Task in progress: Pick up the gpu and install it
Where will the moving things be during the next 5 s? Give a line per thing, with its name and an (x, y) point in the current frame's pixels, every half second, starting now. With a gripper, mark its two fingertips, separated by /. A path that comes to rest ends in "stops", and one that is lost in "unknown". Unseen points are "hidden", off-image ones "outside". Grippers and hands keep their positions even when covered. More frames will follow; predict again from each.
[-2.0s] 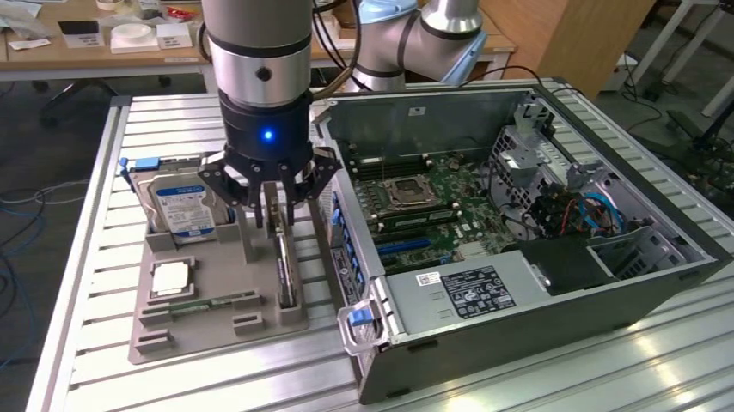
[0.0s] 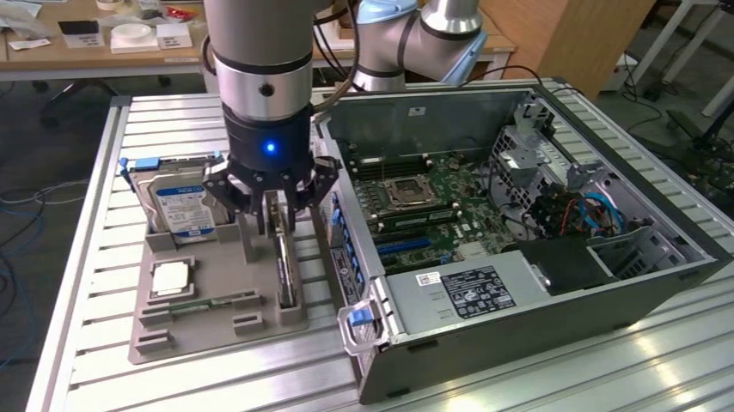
gripper: (290, 226)/(263, 228) (291, 231)/(264, 233) (291, 234)/(265, 237) (291, 235)/(265, 237) (291, 238)/(265, 241) (292, 245)/(266, 248) stops

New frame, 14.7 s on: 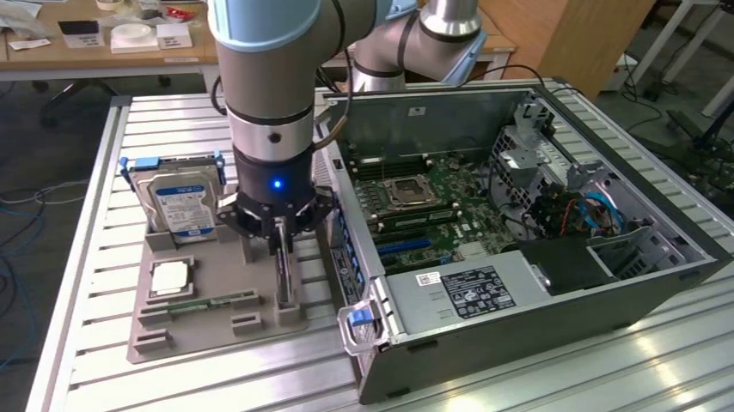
graphics card: (282, 248) (281, 243) (281, 237) (280, 232) (279, 226) (278, 221) (278, 215) (278, 206) (277, 197) (276, 188) (275, 178)
gripper: (288, 248)/(274, 249) (287, 242)/(274, 244) (287, 236)/(273, 237) (286, 229)/(272, 231) (285, 223)/(271, 224) (285, 215)/(270, 217) (284, 209)/(269, 210) (284, 200)/(268, 201) (283, 190)/(267, 192) (283, 180)/(266, 181) (282, 170)/(265, 171)

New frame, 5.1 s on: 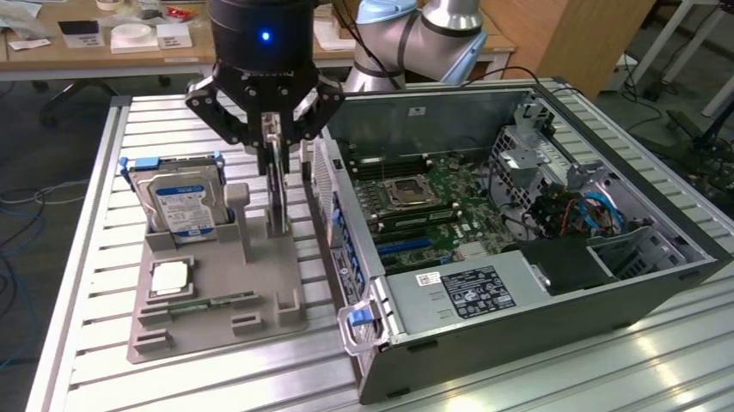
graphics card: (275, 176) (275, 168) (274, 162) (275, 159) (276, 156) (276, 152) (286, 150) (302, 148) (319, 147) (338, 145) (358, 143)
gripper: (282, 168)/(265, 169) (281, 160)/(264, 161) (281, 152)/(264, 153) (281, 145)/(263, 146) (281, 145)/(263, 146) (281, 145)/(264, 146) (292, 144)/(275, 145) (307, 142)/(290, 143) (324, 141)/(307, 142) (340, 139)/(324, 140) (359, 136)/(344, 137)

